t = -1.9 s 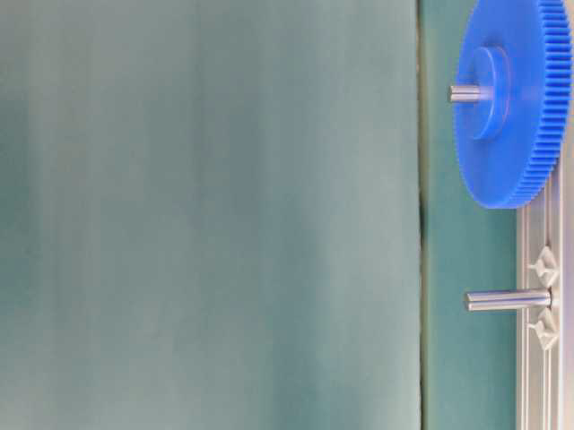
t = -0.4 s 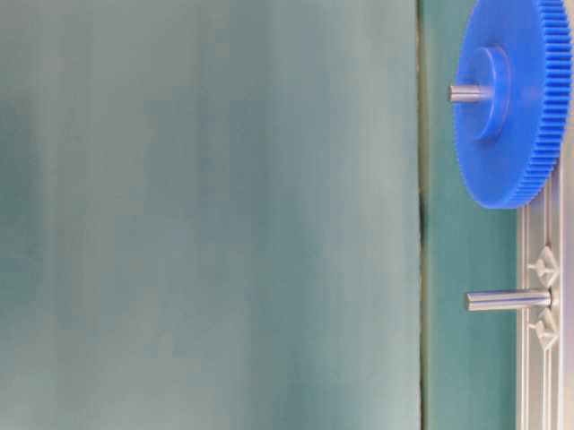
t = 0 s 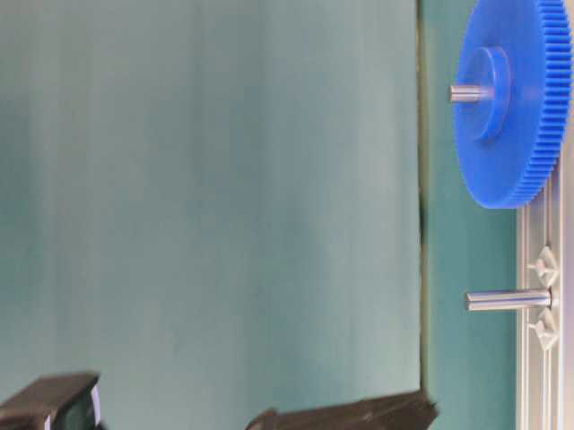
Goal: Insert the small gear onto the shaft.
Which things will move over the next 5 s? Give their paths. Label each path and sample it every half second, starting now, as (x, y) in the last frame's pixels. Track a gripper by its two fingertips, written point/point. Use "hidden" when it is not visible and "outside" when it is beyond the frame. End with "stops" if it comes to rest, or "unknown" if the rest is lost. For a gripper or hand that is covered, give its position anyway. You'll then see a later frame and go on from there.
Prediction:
black robot gripper: (435, 410)/(425, 400) (539, 361)/(526, 357) outside outside outside outside outside outside outside outside outside

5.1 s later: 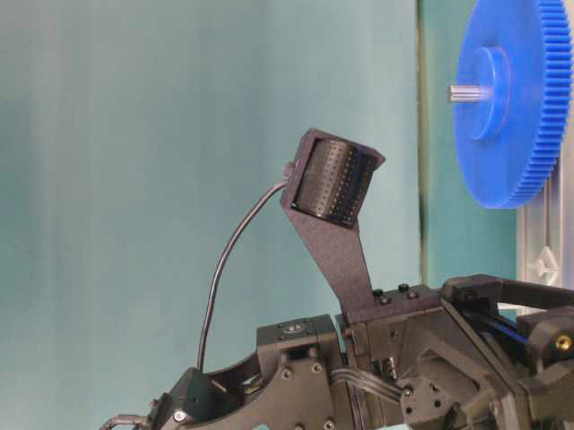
small blue gear: hidden hidden hidden (399, 304) (370, 306) (395, 296) (438, 299) (458, 299) (476, 300) (493, 304) (492, 306)
black robot gripper: outside outside outside (384, 307)/(369, 293) (360, 308)/(346, 296) (386, 298)/(371, 289) (431, 298)/(414, 290) (454, 290)/(438, 283) (474, 292)/(458, 284) (490, 306)/(472, 295) (488, 311)/(470, 300)

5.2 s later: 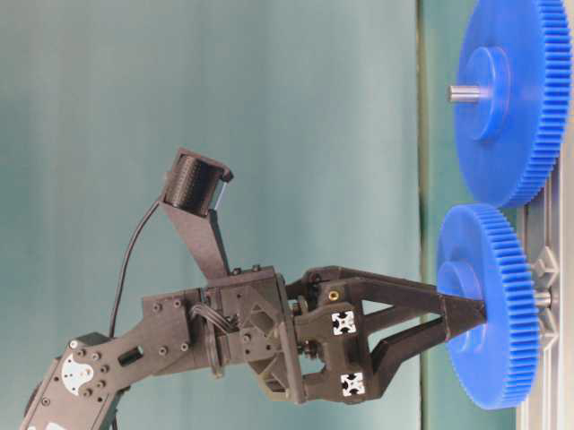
small blue gear: (488, 306) (492, 306) (490, 306) (528, 300) stops
black robot gripper: (484, 312)/(466, 300) (489, 313)/(470, 301) (486, 314)/(467, 301) (472, 313)/(441, 300) (450, 298)/(418, 286) (439, 305)/(406, 289) (408, 308)/(380, 292) (371, 306)/(349, 291) (338, 303)/(321, 290) (333, 303)/(317, 289) (333, 303)/(317, 289)

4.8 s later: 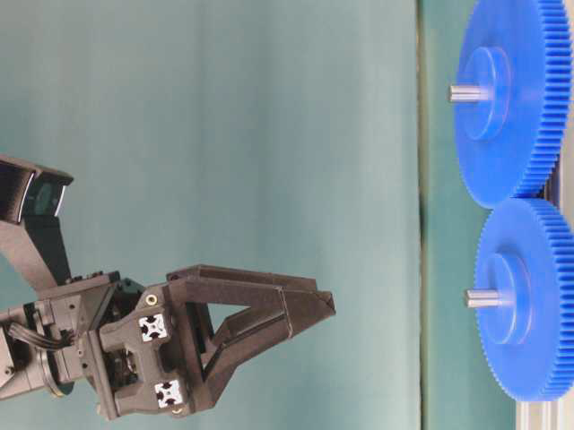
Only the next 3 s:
black robot gripper: (333, 303)/(317, 289) (333, 303)/(317, 289) (333, 303)/(317, 289) (333, 304)/(316, 290) (328, 302)/(312, 288) (322, 302)/(308, 288) (317, 304)/(303, 290)

